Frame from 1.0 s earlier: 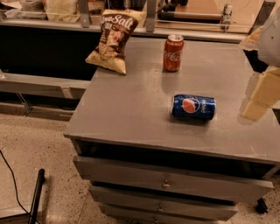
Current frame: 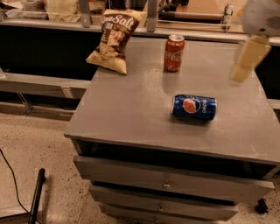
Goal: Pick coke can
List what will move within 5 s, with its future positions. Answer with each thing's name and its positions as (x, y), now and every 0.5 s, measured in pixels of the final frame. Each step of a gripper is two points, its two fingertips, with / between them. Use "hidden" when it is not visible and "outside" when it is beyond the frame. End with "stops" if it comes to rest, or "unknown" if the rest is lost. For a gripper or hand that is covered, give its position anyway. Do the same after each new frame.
robot gripper with yellow fingers: (234, 83)/(238, 14) (230, 78)/(232, 12) (226, 73)/(226, 9) (220, 62)/(226, 4) (214, 50)/(225, 0) (189, 49)/(200, 4) (182, 51)/(196, 10) (181, 53)/(196, 16) (178, 56)/(197, 24) (173, 61)/(192, 34) (167, 64)/(185, 40)

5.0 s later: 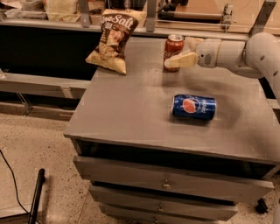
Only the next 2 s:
red coke can: (173, 53) (173, 53) (169, 55) (167, 54) (165, 50)
robot gripper with yellow fingers: (167, 64)/(185, 40) (163, 62)/(178, 44) (163, 56)/(168, 49) (161, 55)/(166, 48) (160, 51)/(164, 44)

